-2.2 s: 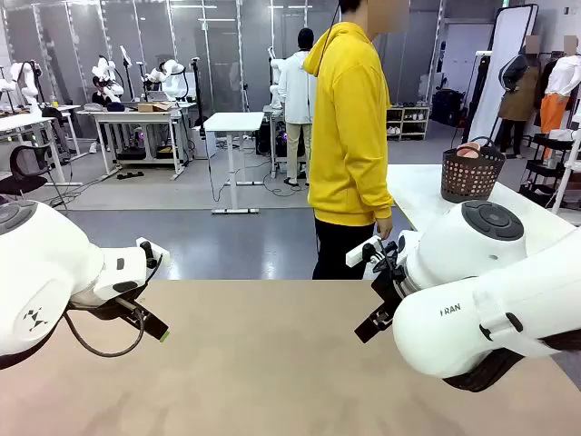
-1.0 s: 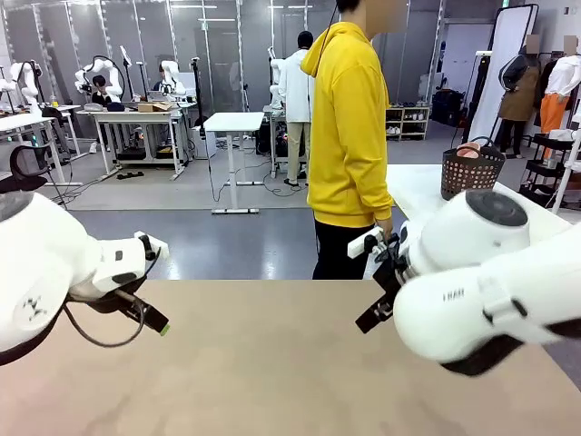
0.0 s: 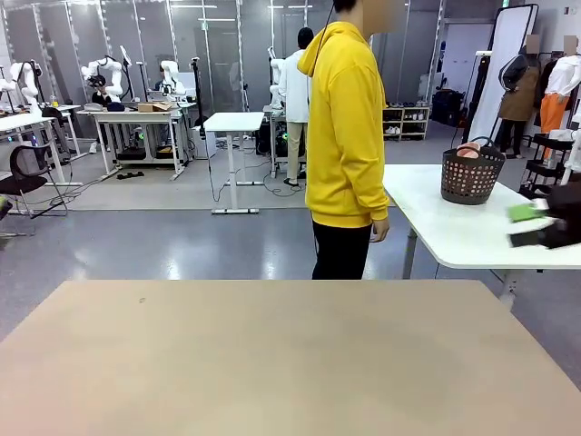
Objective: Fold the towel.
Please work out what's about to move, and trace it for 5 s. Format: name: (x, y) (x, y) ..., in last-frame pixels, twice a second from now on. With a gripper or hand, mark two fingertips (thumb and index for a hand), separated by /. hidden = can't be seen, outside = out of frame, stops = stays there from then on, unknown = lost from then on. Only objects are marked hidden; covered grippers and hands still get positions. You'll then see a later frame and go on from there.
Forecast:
black perforated laundry basket: (472, 174) (472, 174) (472, 174) (472, 174) (459, 176) (446, 177) (422, 183) (364, 212) (371, 251) (404, 274) (409, 277)
pink towel: (469, 170) (469, 170) (469, 170) (469, 170) (456, 171) (443, 172) (419, 177) (363, 203) (372, 241) (401, 265) (406, 272)
hand on the left: (386, 236)/(375, 242) (411, 211)/(406, 218) (436, 185)/(437, 194) (461, 160)/(468, 171) (446, 161)/(452, 173) (430, 161)/(436, 175) (400, 164)/(405, 180) (328, 177)/(330, 199) (333, 202)/(330, 231) (375, 208)/(373, 233) (404, 229)/(410, 249)
hand on the right: outside outside outside (449, 147)/(458, 147) (439, 147)/(449, 149) (429, 148)/(441, 151) (410, 151)/(423, 156) (372, 169)/(382, 176) (390, 201)/(401, 213) (419, 221)/(434, 233) (426, 225)/(441, 241)
robot's left gripper: (8, 210)/(17, 244) outside outside stops
robot's right gripper: (504, 241)/(503, 217) outside outside stops

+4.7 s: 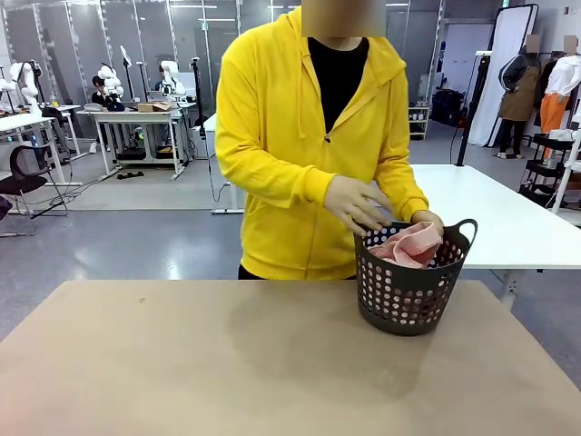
black perforated laundry basket: (409, 277) (409, 277) (409, 277) (409, 277) (409, 277) (412, 278) (420, 282) stops
pink towel: (406, 269) (406, 273) (406, 272) (394, 218) (332, 150) (268, 236) (271, 320) (272, 310) (276, 294) (271, 287) (262, 295)
hand on the left: (390, 204)/(389, 225) (413, 246)/(423, 265) (424, 246)/(428, 265) (393, 167)/(397, 184) (289, 33)/(296, 45) (256, 136)/(257, 154) (268, 258)/(260, 282) (270, 225)/(266, 238) (279, 185)/(281, 200) (228, 217)/(231, 228) (188, 233)/(191, 243)
hand on the right: (424, 224)/(440, 237) (427, 225)/(442, 243) (428, 225)/(444, 241) (430, 225)/(446, 240) (431, 225)/(448, 242) (431, 225)/(448, 241) (417, 213)/(437, 224) (369, 176)/(386, 189) (312, 224)/(310, 241) (326, 211)/(321, 220) (330, 223)/(326, 233)

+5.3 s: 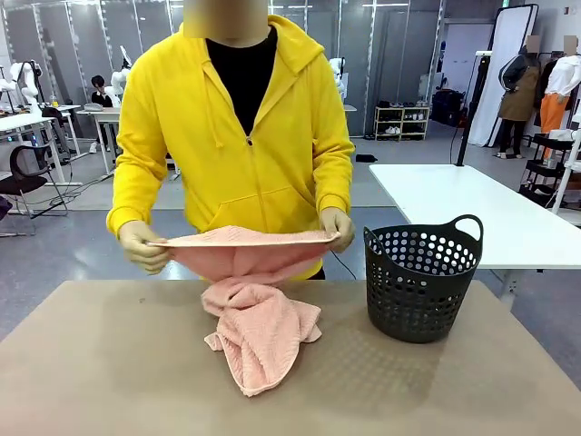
pink towel: (257, 302) (256, 288) (258, 284) (262, 281) (260, 278) (257, 277) (255, 276) (255, 274) stops
hand on the left: (166, 241)/(168, 251) (151, 211)/(157, 226) (148, 205)/(152, 221) (157, 194)/(158, 212) (153, 191)/(156, 209) (141, 195)/(148, 209) (137, 195)/(144, 207) (134, 194)/(141, 206) (133, 192)/(141, 203) (135, 190)/(143, 200) (136, 188)/(143, 199)
hand on the right: (330, 233)/(329, 245) (359, 215)/(353, 233) (368, 206)/(362, 223) (378, 204)/(369, 219) (379, 199)/(372, 214) (375, 199)/(369, 213) (374, 197)/(368, 212) (374, 195)/(368, 210) (375, 192)/(369, 207) (378, 188)/(372, 203) (379, 187)/(373, 202)
robot's left gripper: outside outside outside outside outside outside outside/(6, 165) (0, 200)/(9, 165) (33, 192)/(45, 151) (99, 191)/(113, 149) (134, 184)/(146, 145)
robot's right gripper: outside outside outside outside outside (527, 155)/(523, 174) (478, 143)/(477, 175) (477, 143)/(478, 175) (450, 145)/(454, 179) (386, 134)/(391, 171) (358, 146)/(364, 182)

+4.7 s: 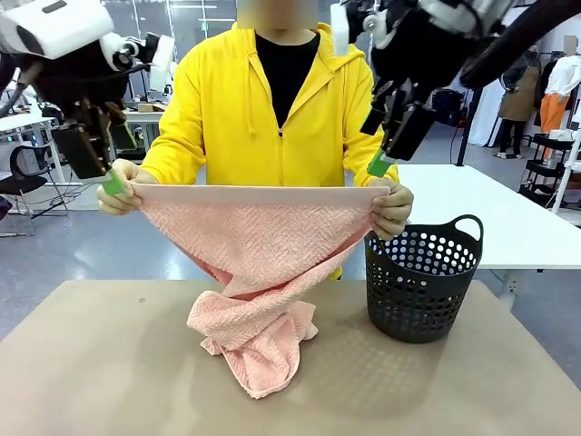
pink towel: (255, 271) (255, 270) (255, 269) (255, 270) (256, 271) (256, 272) (256, 272) (257, 272) (259, 273) (262, 267) (266, 261)
hand on the left: (135, 189)/(143, 200) (136, 188)/(143, 199) (136, 186)/(143, 199) (136, 187)/(143, 200) (136, 188)/(142, 202) (137, 191)/(141, 209) (137, 195)/(141, 220) (223, 277)/(218, 292) (244, 278)/(247, 295) (251, 260)/(254, 277) (257, 242)/(262, 258)
hand on the right: (378, 187)/(372, 203) (379, 186)/(373, 202) (380, 185)/(373, 202) (380, 186)/(373, 202) (380, 186)/(373, 202) (381, 188)/(374, 204) (381, 190)/(376, 208) (326, 261)/(321, 272) (327, 265)/(316, 281) (330, 274)/(321, 291) (333, 283)/(326, 300)
robot's left gripper: (118, 190)/(131, 149) (143, 187)/(156, 149) (166, 216)/(179, 183) (171, 228)/(180, 204) (174, 231)/(178, 219) (174, 226)/(175, 225) stops
robot's right gripper: (367, 136)/(373, 173) (355, 156)/(360, 191) (349, 176)/(353, 209) (345, 196)/(348, 228) (343, 210)/(345, 232) (343, 220)/(343, 227) stops

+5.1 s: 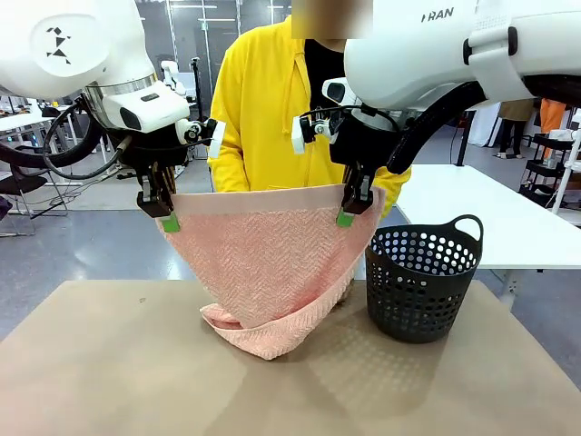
pink towel: (267, 260) (261, 236) (254, 260) (254, 261) (254, 261) (254, 261) (252, 257) (250, 246) (248, 231) (251, 246) (251, 261)
hand on the left: (259, 239)/(263, 254) (229, 183)/(232, 198) (238, 231)/(245, 247) (245, 233)/(254, 247) (252, 224)/(260, 238) (259, 215)/(267, 228) (219, 174)/(218, 187) (192, 138)/(188, 151) (183, 110)/(178, 122) (182, 143)/(179, 154) (199, 174)/(197, 188)
hand on the right: (334, 284)/(327, 302) (234, 159)/(236, 170) (294, 231)/(281, 244) (284, 234)/(273, 249) (286, 224)/(274, 238) (287, 215)/(275, 227) (279, 200)/(267, 209) (279, 182)/(271, 190) (287, 161)/(284, 170) (293, 151)/(292, 162) (273, 200)/(263, 209)

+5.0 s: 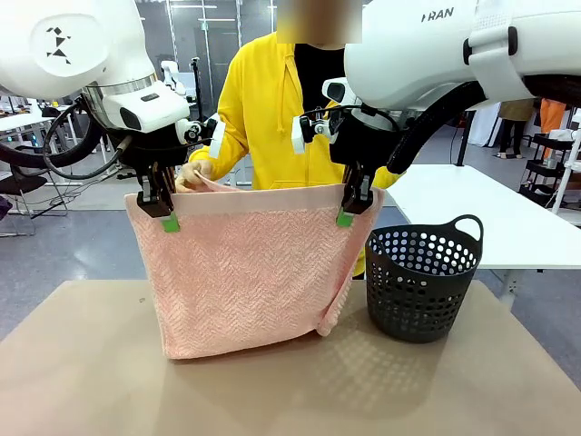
pink towel: (251, 261) (251, 257) (250, 249) (248, 241) (248, 238) (250, 242) (253, 246) (254, 250) stops
hand on the left: (199, 174)/(197, 188) (251, 184)/(237, 191) (244, 186)/(235, 194) (237, 188)/(233, 198) (234, 183)/(232, 194) (237, 166)/(232, 179) (239, 150)/(233, 164) (230, 144)/(223, 158) (202, 154)/(198, 167) (175, 163)/(172, 176) (155, 170)/(156, 183)
hand on the right: (273, 200)/(263, 209) (257, 161)/(254, 183) (284, 190)/(278, 211) (311, 219)/(302, 239) (317, 225)/(308, 237) (294, 195)/(285, 190) (271, 166)/(262, 142) (267, 153)/(261, 125) (294, 164)/(293, 153) (320, 174)/(324, 181) (339, 167)/(341, 179)

